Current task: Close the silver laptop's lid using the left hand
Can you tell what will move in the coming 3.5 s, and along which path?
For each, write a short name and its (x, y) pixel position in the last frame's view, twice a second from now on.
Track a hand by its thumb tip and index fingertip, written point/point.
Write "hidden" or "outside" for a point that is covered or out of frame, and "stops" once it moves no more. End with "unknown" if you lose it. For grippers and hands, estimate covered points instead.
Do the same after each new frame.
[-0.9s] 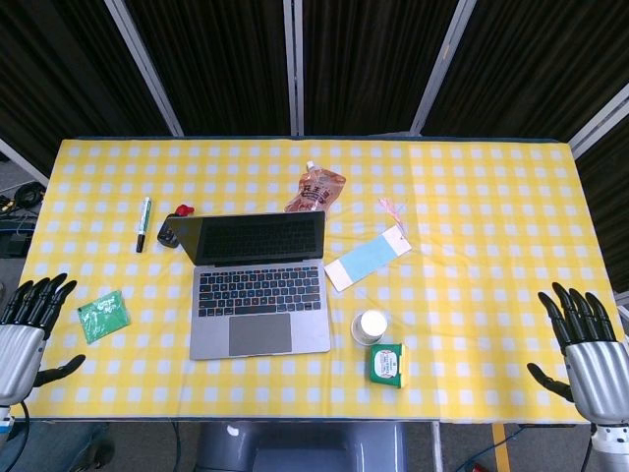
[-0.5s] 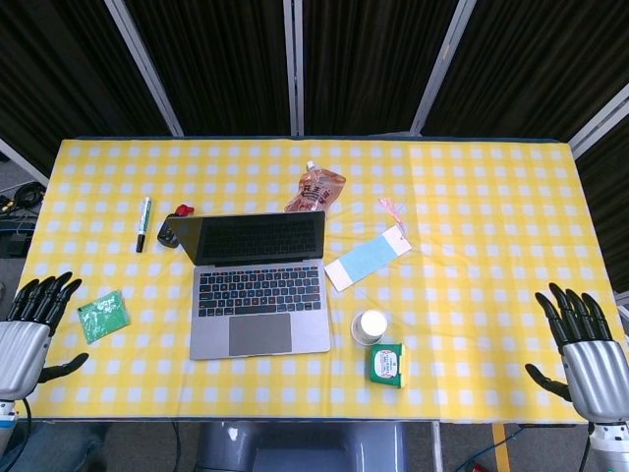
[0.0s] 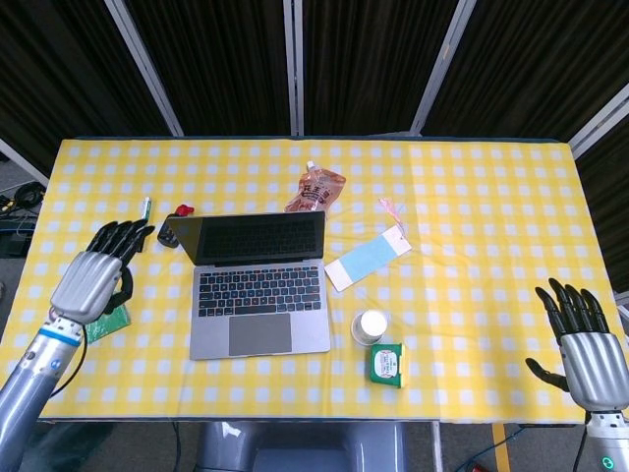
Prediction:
silver laptop: (257, 284) (257, 284) (257, 286) (259, 298) (261, 310) (262, 314) stops
left robot hand: (126, 268)/(154, 227) (199, 239)/(229, 181) (213, 243)/(243, 199) (212, 264)/(246, 227) (215, 303)/(253, 269) (231, 338)/(270, 311) (241, 351)/(278, 326) (226, 308)/(250, 269)
right robot hand: (527, 360)/(537, 288) (532, 351)/(544, 280) (537, 347)/(551, 276) (536, 348)/(551, 276) (535, 350)/(551, 278) (537, 350)/(553, 278) (540, 348)/(557, 277) (541, 348)/(560, 276)

